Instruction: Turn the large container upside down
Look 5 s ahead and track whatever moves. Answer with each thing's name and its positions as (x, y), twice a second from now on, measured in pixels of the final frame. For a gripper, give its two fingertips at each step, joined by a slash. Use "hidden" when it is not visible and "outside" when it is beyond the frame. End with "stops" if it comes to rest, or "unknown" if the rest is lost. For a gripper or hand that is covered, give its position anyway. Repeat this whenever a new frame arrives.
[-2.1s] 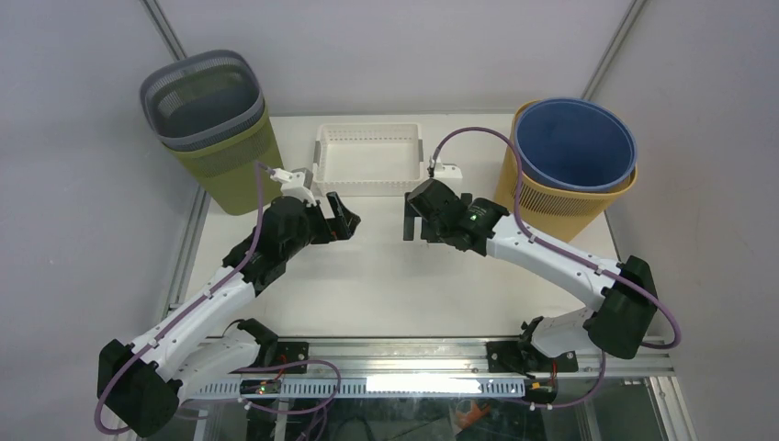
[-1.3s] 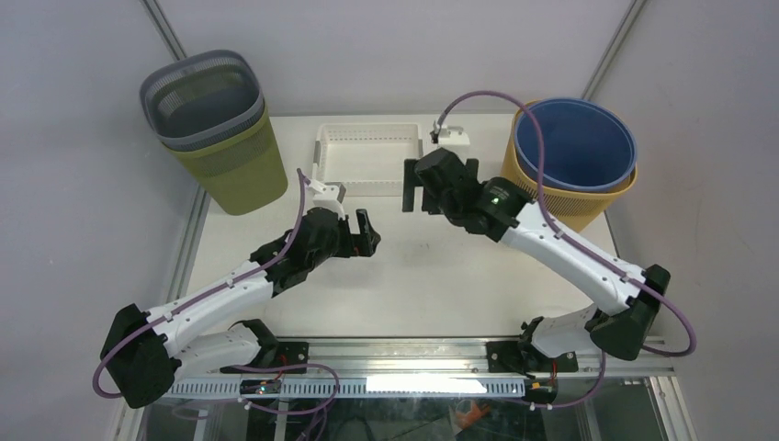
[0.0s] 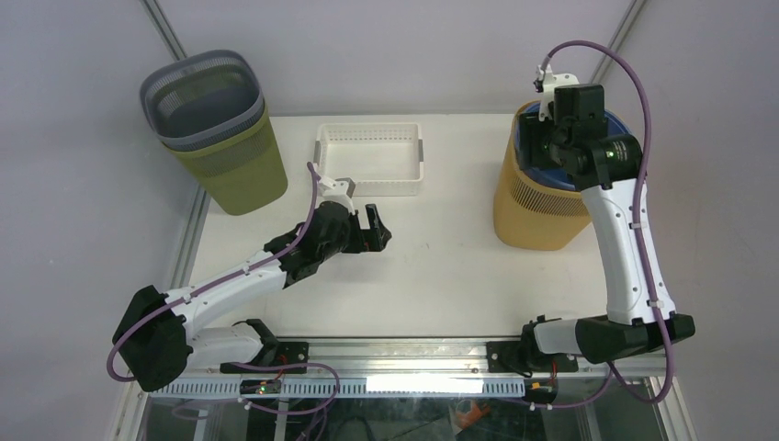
blue bucket: (564, 163) (564, 163) (567, 164) (595, 151) (611, 117) (632, 72) (455, 95) (400, 184) (381, 234) (372, 243) (372, 244)
robot's left gripper: (357, 234)/(389, 233) (356, 232)/(388, 232) (356, 233)/(388, 233) (358, 236)/(389, 236) (360, 235)/(391, 235) (367, 211)/(400, 210) (309, 152)/(339, 140) (280, 155)/(311, 135) (310, 173)/(345, 156) (313, 187)/(348, 172) (292, 218)/(326, 202)
robot's right gripper: (526, 155)/(553, 152) (526, 160)/(547, 157) (530, 165)/(535, 164) (546, 147)/(546, 147) (572, 91)/(572, 91) (613, 47)/(613, 47) (465, 68)/(465, 68) (380, 182)/(380, 182) (414, 202)/(414, 202) (421, 218)/(431, 222) (425, 217)/(434, 218)

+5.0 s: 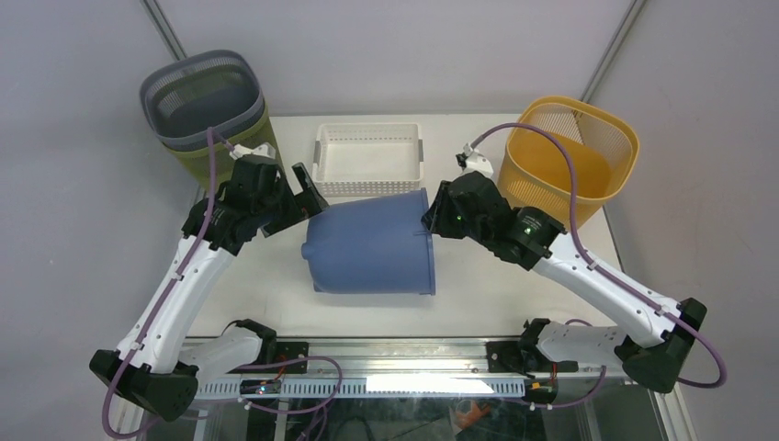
robot's left gripper: (292, 220)/(326, 204) (293, 245)/(326, 228) (306, 261)/(324, 247) (310, 258)/(327, 245) (304, 251)/(320, 238) (307, 246)/(320, 234) (309, 242)/(323, 231) (311, 240)/(326, 228) (315, 235)/(327, 225) (313, 233)/(323, 226) (307, 215)/(326, 201)

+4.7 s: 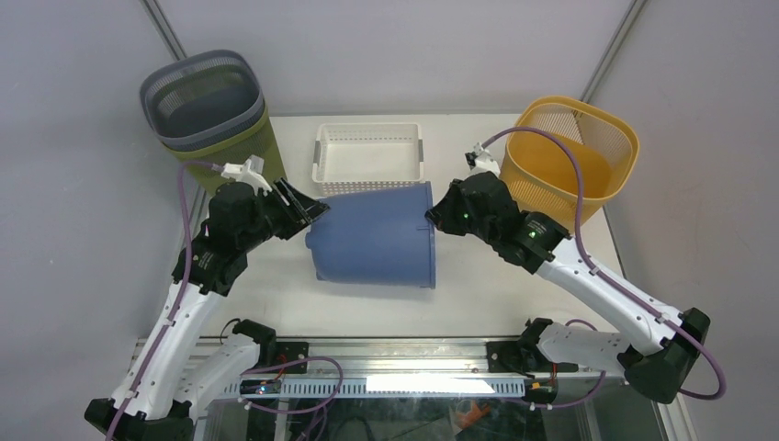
blue bucket: (374, 236) (372, 236) (384, 233) (391, 229) (400, 224) (442, 238) (428, 217) (425, 212) (401, 206) (325, 210) (320, 211)
robot's left gripper: (317, 213)/(328, 206) (297, 237)/(321, 219) (297, 248)/(322, 229) (308, 221)/(331, 206) (311, 211)/(334, 197) (313, 207)/(336, 195) (319, 211)/(341, 198) (321, 204)/(343, 192) (317, 183)/(341, 175) (316, 155)/(340, 150) (399, 191)/(431, 196)
robot's right gripper: (429, 215)/(429, 215) (428, 215)/(428, 215) (445, 218)/(445, 218) (451, 230)/(451, 230) (461, 241)/(461, 241) (470, 298)/(470, 298) (463, 288)/(463, 288) (461, 249)/(473, 256) (450, 226)/(464, 232) (410, 200)/(436, 203) (510, 115)/(555, 123)

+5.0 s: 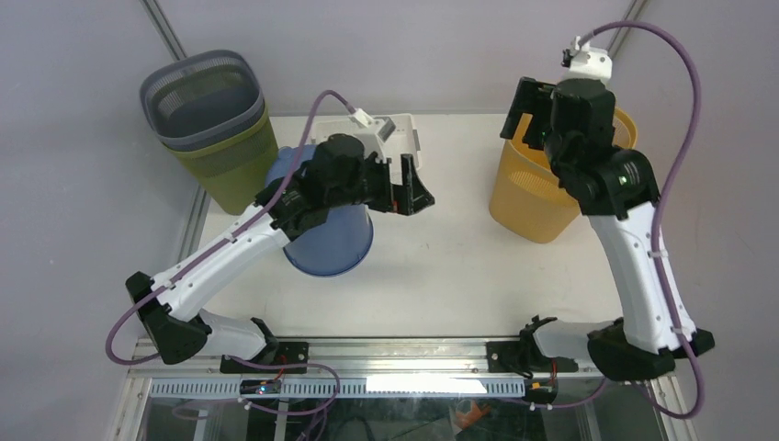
yellow mesh bin: (560, 163) (560, 163) (547, 166) (512, 174) (483, 192) (483, 195) (481, 196) (482, 196) (492, 199) (500, 198) (509, 190)
robot's left gripper: (401, 193)/(433, 199) (406, 217)/(442, 227) (396, 223)/(432, 232) (392, 220)/(429, 228) (405, 200)/(443, 207) (400, 145)/(436, 142) (404, 152)/(436, 147) (414, 164)/(442, 159) (428, 164)/(453, 158) (443, 156)/(467, 148) (458, 135)/(477, 125)
robot's right gripper: (510, 114)/(556, 122) (492, 139)/(523, 139) (497, 136)/(497, 136) (487, 134)/(487, 134) (508, 210)/(512, 212) (523, 220)/(546, 237) (529, 194)/(548, 205) (540, 198)/(552, 205) (540, 204)/(551, 211) (548, 211)/(558, 219) (548, 218)/(556, 227)

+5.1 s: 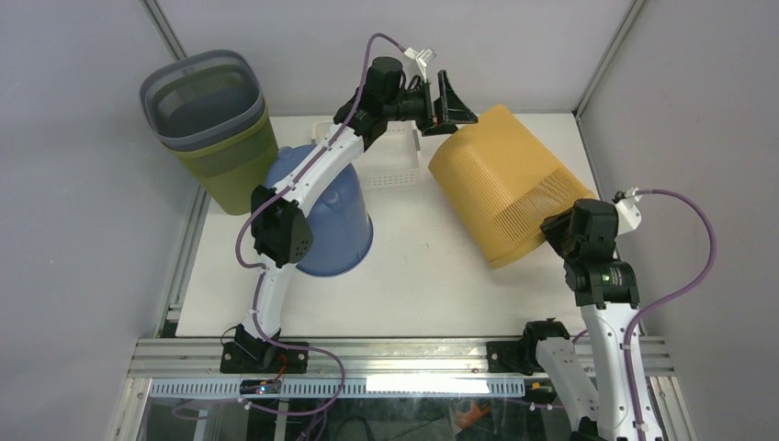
yellow mesh bin: (511, 188) (506, 186) (505, 187) (505, 188) (513, 172) (525, 149) (532, 143) (556, 129) (561, 127) (583, 123) (584, 123)
robot's left gripper: (461, 130)/(480, 120) (497, 124)/(510, 118) (518, 166)/(528, 159) (487, 150)/(509, 151) (386, 135)/(425, 137) (368, 164)/(407, 166) (360, 173)/(398, 176) (349, 173)/(388, 175) (348, 174)/(386, 177) (341, 177)/(380, 180) (308, 168)/(352, 167)
robot's right gripper: (546, 220)/(554, 229) (527, 239)/(532, 248) (517, 248)/(523, 259) (492, 233)/(505, 239) (475, 204)/(489, 207) (522, 151)/(543, 166) (460, 159)/(484, 166) (518, 138)/(541, 149) (461, 129)/(485, 135) (505, 138)/(529, 146) (444, 163)/(468, 166)

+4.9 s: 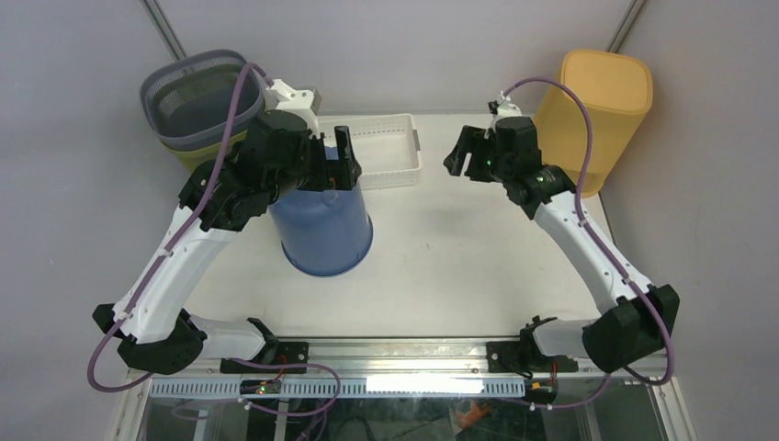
blue bucket: (320, 211) (320, 211) (326, 214) (376, 243) (408, 253) (396, 247) (412, 233) (431, 223) (486, 233) (542, 242) (567, 240)
robot's left gripper: (316, 167)/(359, 168) (245, 172)/(287, 157) (250, 159)/(280, 137) (337, 189)/(367, 173) (331, 142)/(365, 122) (234, 143)/(268, 114) (232, 158)/(265, 131) (316, 190)/(349, 177) (411, 230)/(442, 218) (396, 197)/(421, 177) (348, 179)/(375, 160)
robot's right gripper: (447, 160)/(472, 164) (442, 166)/(466, 169) (444, 180)/(469, 184) (465, 175)/(493, 177) (399, 228)/(420, 213) (316, 263)/(338, 238) (312, 232)/(341, 211) (344, 216)/(377, 198) (386, 165)/(427, 155) (436, 193)/(477, 188) (477, 232)/(515, 238)

